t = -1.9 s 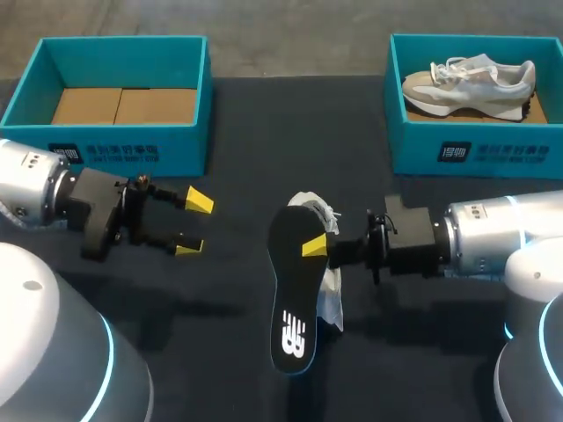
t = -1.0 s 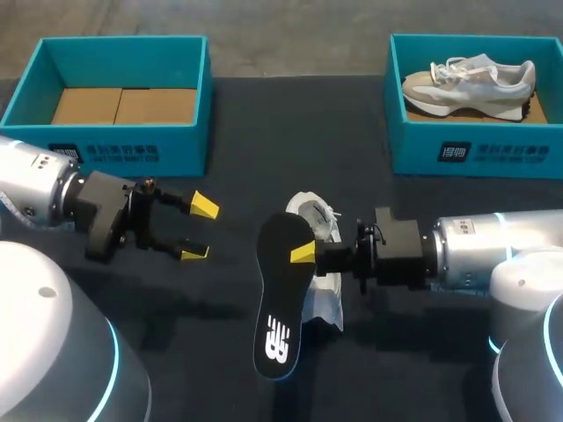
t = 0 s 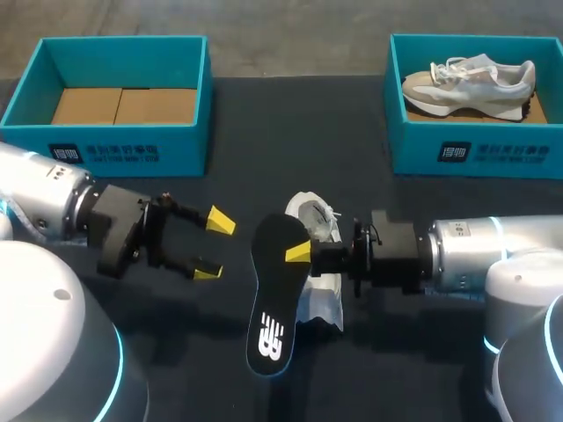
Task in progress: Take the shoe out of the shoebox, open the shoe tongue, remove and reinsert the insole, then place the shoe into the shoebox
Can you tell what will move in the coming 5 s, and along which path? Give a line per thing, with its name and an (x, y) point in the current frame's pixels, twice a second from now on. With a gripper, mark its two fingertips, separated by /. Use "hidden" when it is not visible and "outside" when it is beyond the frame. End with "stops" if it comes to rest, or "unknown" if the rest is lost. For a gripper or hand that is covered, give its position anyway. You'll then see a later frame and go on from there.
black insole with white logo: (277, 293) (270, 295) (263, 296) (262, 291) (264, 287) (265, 286) (265, 285) (259, 291) (257, 297) (266, 307) (272, 308)
robot's left gripper: (231, 230)/(220, 269) (242, 245)/(231, 271) (250, 250)/(243, 267) (257, 250)/(252, 261) (256, 251)/(254, 256) (261, 248)/(259, 254) (262, 249)/(261, 252) (260, 254)/(259, 257) (257, 260)/(255, 262) (266, 273)/(265, 276) (276, 279)/(275, 282)
robot's right gripper: (285, 259)/(286, 260) (281, 261)/(282, 263) (273, 262)/(273, 264) (269, 258)/(269, 260) (273, 254)/(273, 256) (273, 252)/(273, 254) (274, 252)/(274, 254) (277, 241)/(279, 273) (296, 240)/(302, 286) (319, 252)/(331, 298) (345, 275)/(361, 321)

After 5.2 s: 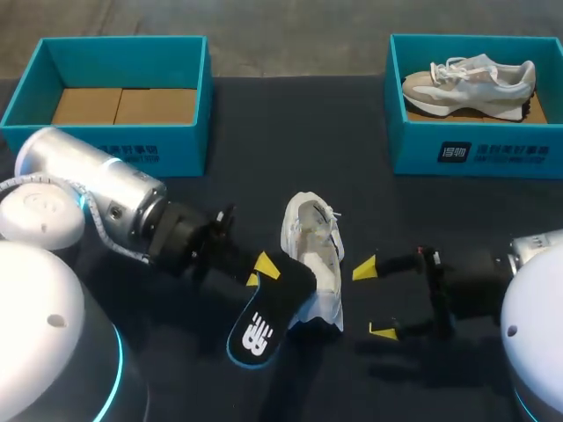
black insole with white logo: (273, 307) (270, 308) (271, 312) (275, 316) (280, 307) (282, 298) (287, 295) (290, 295) (290, 295) (295, 294) (302, 290)
robot's left gripper: (277, 277)/(275, 280) (276, 281)/(274, 284) (275, 280)/(274, 283) (286, 293)/(285, 295) (291, 282)/(290, 285) (289, 276)/(289, 279) (296, 272)/(296, 275) (299, 274)/(298, 277) (297, 277)/(297, 280) (301, 277)/(300, 279) (305, 269)/(304, 272)
robot's right gripper: (352, 279)/(368, 325) (358, 278)/(374, 325) (358, 279)/(374, 325) (358, 283)/(370, 328) (350, 280)/(362, 325) (348, 286)/(358, 331) (346, 296)/(356, 340) (339, 299)/(349, 342) stops

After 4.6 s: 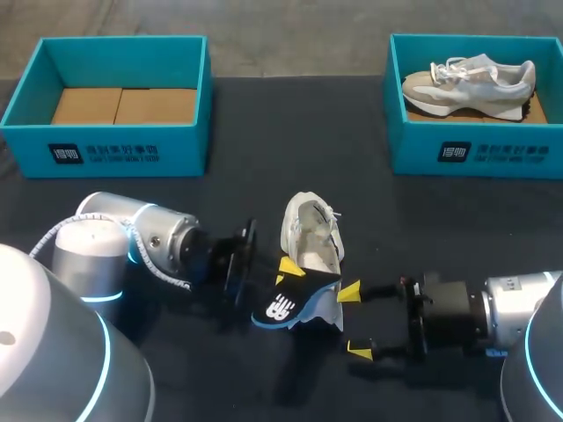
black insole with white logo: (296, 294) (303, 289) (311, 285) (312, 285) (313, 281) (315, 277) stops
robot's left gripper: (302, 276)/(301, 279) (306, 268)/(305, 271) (310, 268)/(309, 271) (307, 272)/(307, 275) (307, 269)/(307, 272) (307, 265)/(307, 268) (306, 264)/(305, 267) (308, 264)/(307, 267) (309, 262)/(308, 269) (313, 261)/(311, 275) (309, 267)/(307, 280)

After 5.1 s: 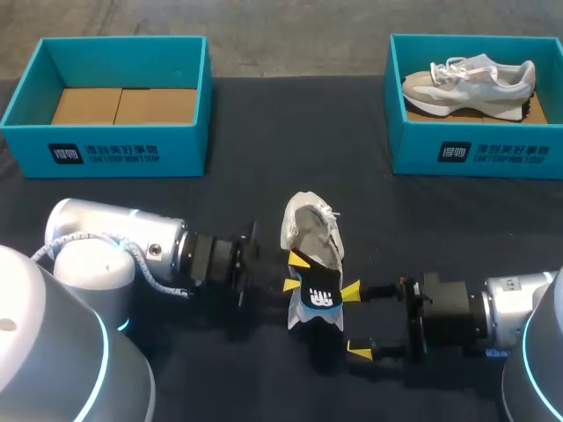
black insole with white logo: (317, 277) (317, 275) (316, 268) (316, 266) (317, 265) (317, 265) (317, 265) (317, 264) (317, 263) (317, 260) (319, 259)
robot's left gripper: (309, 268)/(307, 280) (309, 276)/(308, 278) (305, 271)/(305, 273) (307, 267)/(307, 269) (308, 267)/(308, 269) (312, 264)/(309, 279) (316, 269)/(312, 284) (318, 277)/(317, 280) (315, 279)/(315, 281) (315, 271)/(315, 273) (318, 267)/(318, 269)

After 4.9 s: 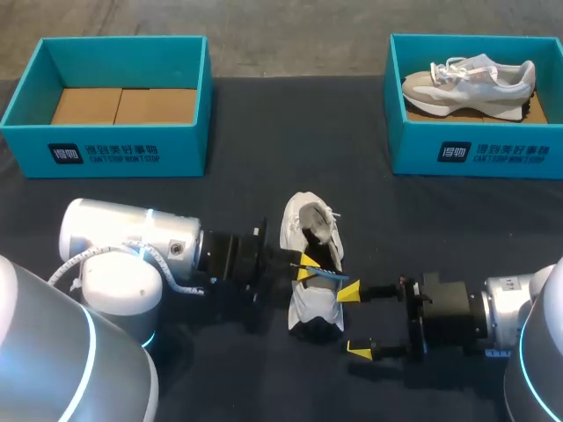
robot's left gripper: (318, 267)/(317, 269) (322, 264)/(320, 277) (322, 273)/(319, 284) (317, 282)/(316, 284) (315, 272)/(315, 274) (319, 268)/(316, 278) (311, 277)/(311, 279) (309, 271)/(309, 273) (311, 269)/(311, 271) (314, 270)/(311, 280) (310, 277)/(309, 279)

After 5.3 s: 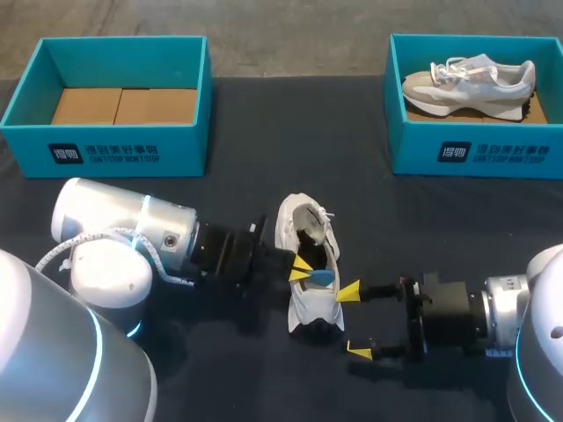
robot's left gripper: (310, 270)/(310, 271) (315, 270)/(313, 276) (313, 278)/(312, 281) (314, 276)/(313, 278) (312, 262)/(304, 288) (305, 258)/(298, 278) (305, 253)/(300, 262) (307, 265)/(307, 266) (315, 261)/(315, 262) (310, 259)/(309, 259) (305, 257)/(305, 257)
robot's right gripper: (337, 300)/(347, 343) (336, 300)/(346, 342) (336, 299)/(347, 342) (337, 300)/(347, 343) (336, 299)/(348, 341) (335, 290)/(352, 328) (353, 289)/(373, 324) (380, 288)/(404, 322) (406, 285)/(434, 319) (420, 279)/(448, 313) (420, 279)/(449, 314)

